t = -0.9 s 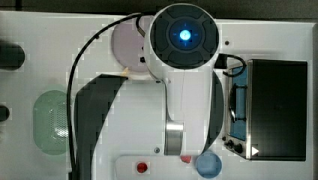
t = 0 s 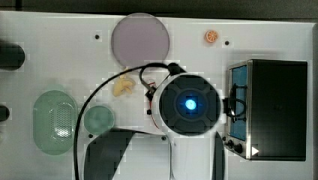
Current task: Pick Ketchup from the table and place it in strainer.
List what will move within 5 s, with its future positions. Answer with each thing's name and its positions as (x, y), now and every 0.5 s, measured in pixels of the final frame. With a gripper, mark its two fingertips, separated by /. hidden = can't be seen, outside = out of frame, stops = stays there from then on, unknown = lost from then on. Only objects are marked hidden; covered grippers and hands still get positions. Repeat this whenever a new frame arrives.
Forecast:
red ketchup bottle: (157, 106) (157, 106) (157, 106) (157, 106) (157, 106) (157, 106) hidden hidden (93, 114) (59, 127) (44, 132)
gripper: (183, 122)/(158, 102) (177, 122)/(151, 117) (172, 108)/(148, 110) (170, 107)/(149, 110) (169, 108)/(149, 111) (165, 103)/(151, 105) (168, 105)/(152, 107) (160, 92)/(141, 97) (112, 99)/(92, 104) (60, 125)/(41, 127) (42, 134)/(23, 135)

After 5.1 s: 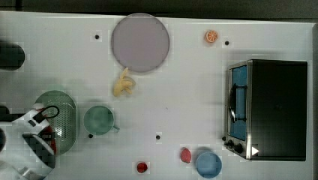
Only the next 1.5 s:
red ketchup bottle: (44, 131) (60, 124) (59, 124) hidden
gripper: (48, 135)/(27, 136) (62, 129)/(37, 129) (68, 92)/(38, 86) (152, 85)/(126, 64)

